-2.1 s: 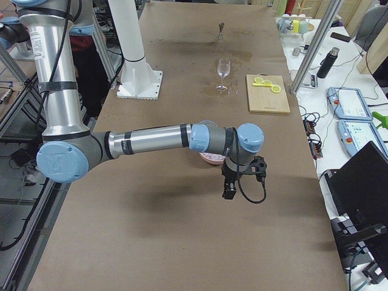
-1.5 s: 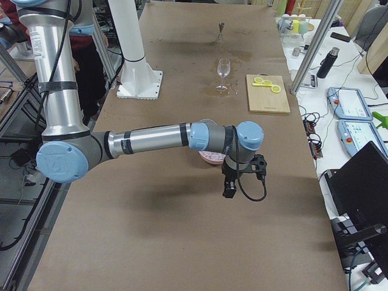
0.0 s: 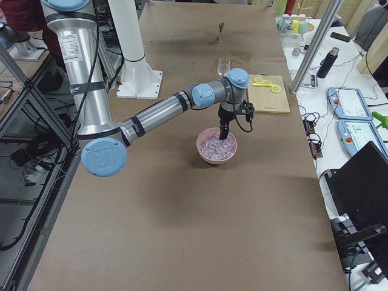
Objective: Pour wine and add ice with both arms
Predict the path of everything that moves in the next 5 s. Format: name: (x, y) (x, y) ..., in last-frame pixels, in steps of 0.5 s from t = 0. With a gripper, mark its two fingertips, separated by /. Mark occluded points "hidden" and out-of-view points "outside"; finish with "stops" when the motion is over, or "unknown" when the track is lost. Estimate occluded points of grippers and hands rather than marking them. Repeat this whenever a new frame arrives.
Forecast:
robot's left gripper: outside/(212, 2) (216, 3)/(211, 7) (216, 12)/(211, 15) (216, 18)/(212, 21) (220, 24)/(216, 28) (221, 29)/(216, 33) (224, 29)/(220, 33) (224, 29)/(220, 33) (224, 30)/(221, 34) stops
robot's right gripper: (222, 125)/(222, 139) (223, 128)/(223, 142) (223, 131)/(223, 144) (220, 130)/(221, 143) (218, 133)/(218, 145) (217, 135)/(217, 145) (215, 135)/(215, 146) (213, 137)/(214, 147) stops

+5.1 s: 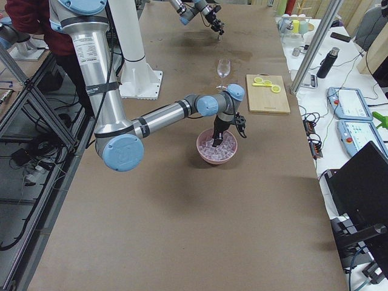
steel jigger: (221, 32) (221, 32) (223, 32) (224, 32) (227, 32) (230, 34) (234, 39) (233, 43) (232, 45) (231, 46) (228, 47)
clear ice cube: (213, 147) (213, 147) (213, 148) (213, 148) (213, 147) (217, 145) (222, 144) (226, 140) (229, 137) (231, 134) (232, 132)
robot's left gripper: (224, 33)/(222, 35) (224, 33)/(223, 34) (225, 34)/(223, 35) (227, 34)/(226, 35) (231, 34)/(230, 35) (237, 35)/(236, 36) (238, 42)/(237, 43) (236, 46)/(234, 47) (233, 48)/(232, 49) (234, 49)/(233, 50) (232, 52)/(230, 53)
robot's right gripper: (214, 139)/(214, 147) (212, 139)/(212, 146) (212, 141)/(211, 147) (213, 143)/(212, 149) (213, 143)/(213, 146) (217, 142)/(217, 145) (223, 141)/(222, 144) (226, 136)/(226, 140) (229, 133)/(229, 137) (231, 131)/(231, 134) (232, 130)/(232, 134)

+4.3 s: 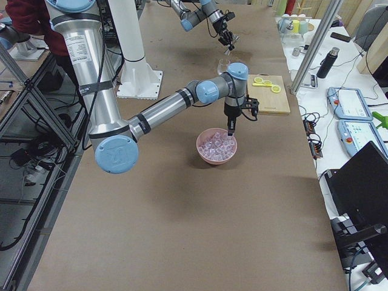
steel jigger: (232, 45) (229, 47) (226, 48) (224, 49) stops
clear ice cube: (230, 135) (231, 133) (233, 131) (234, 129) stops
robot's left gripper: (234, 48)/(233, 50) (233, 51)/(231, 52) (232, 53)/(230, 55) (231, 52)/(229, 55) (229, 55)/(226, 57) (228, 55)/(226, 58) (229, 54)/(227, 57) stops
robot's right gripper: (230, 131)/(230, 135) (232, 130)/(232, 134) (233, 129)/(233, 132) (233, 125)/(233, 129) stops

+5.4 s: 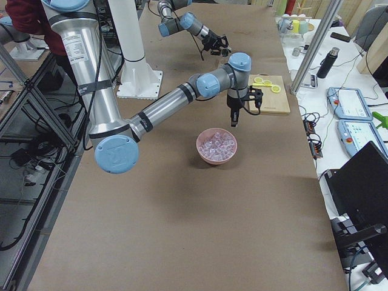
steel jigger: (221, 52) (223, 50) (224, 48) (226, 47) (226, 45) hidden hidden hidden hidden hidden hidden
clear ice cube: (233, 126) (233, 124) (233, 122) (233, 118) (234, 111) (235, 103) (237, 95) (239, 85) (241, 76) (238, 65) (234, 58)
robot's left gripper: (231, 52)/(229, 54) (232, 50)/(230, 52) (233, 48)/(231, 51) (234, 46)/(232, 49) (235, 44)/(233, 47) (236, 43)/(234, 46) (236, 42)/(234, 45) (239, 40)/(237, 43) (242, 36)/(240, 38) (241, 31)/(239, 33) (239, 25)/(238, 27)
robot's right gripper: (234, 122)/(234, 126) (234, 122)/(233, 126) (233, 120)/(233, 124) (234, 115)/(233, 118) (235, 106)/(235, 110) (235, 100)/(235, 103) (236, 92)/(236, 96) (238, 83)/(238, 86) (240, 73)/(240, 77) (239, 63)/(239, 66) (232, 54)/(233, 56)

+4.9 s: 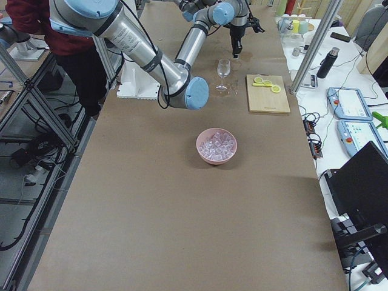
clear ice cube: (235, 58) (232, 58) (230, 58) (227, 58) (226, 59) (226, 60) (226, 61) (226, 61) (225, 65) (224, 69) (224, 72)
robot's left gripper: (239, 27)/(238, 29) (239, 21)/(239, 23) (236, 21)/(236, 22) (233, 23)/(232, 24) stops
robot's right gripper: (234, 56)/(235, 59) (227, 53)/(228, 56) (225, 54)/(226, 56) (225, 56)/(226, 58) (224, 58)/(226, 60) (224, 59)/(226, 61) (225, 60)/(226, 62) (224, 60)/(226, 62) (224, 57)/(227, 62) (232, 56)/(235, 61) (246, 72)/(249, 79)

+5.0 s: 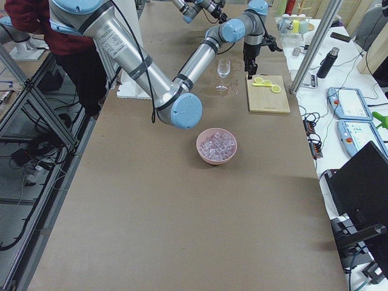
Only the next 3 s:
robot's left gripper: (231, 24)/(230, 27) (231, 22)/(229, 28) (223, 19)/(220, 24) (221, 8)/(219, 12) (222, 2)/(222, 4) outside/(221, 3) outside
robot's right gripper: (246, 72)/(249, 79) (256, 105)/(262, 118) (261, 138)/(267, 155) (250, 159)/(254, 179) (236, 177)/(237, 198) (232, 180)/(232, 202) (231, 180)/(231, 202)

